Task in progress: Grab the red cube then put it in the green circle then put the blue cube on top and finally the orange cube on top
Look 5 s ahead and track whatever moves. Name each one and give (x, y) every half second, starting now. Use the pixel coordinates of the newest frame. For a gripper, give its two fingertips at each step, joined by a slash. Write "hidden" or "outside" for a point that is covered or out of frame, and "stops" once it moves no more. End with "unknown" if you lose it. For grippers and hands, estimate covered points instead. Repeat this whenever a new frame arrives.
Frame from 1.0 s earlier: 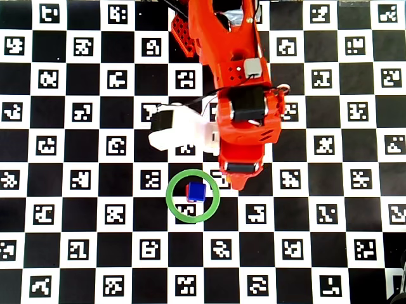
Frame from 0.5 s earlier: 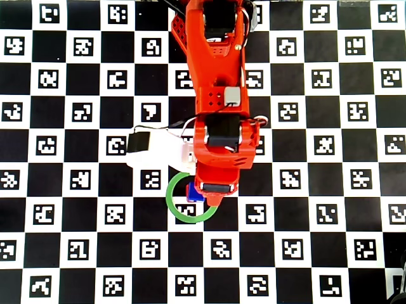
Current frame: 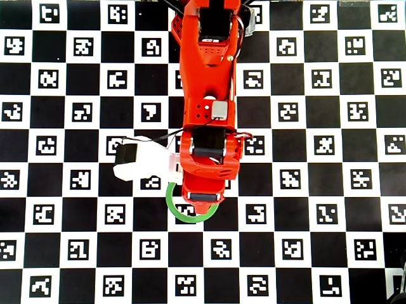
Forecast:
red robot gripper: (202, 207)/(203, 188) (197, 202)/(198, 183) (194, 201)/(195, 182) (194, 199)/(195, 180) (194, 211)/(195, 179) (193, 222)/(195, 177) (203, 204)/(202, 161) (206, 169)/(201, 144) (202, 147)/(196, 143) (209, 132)/(203, 131) (212, 119)/(206, 117)

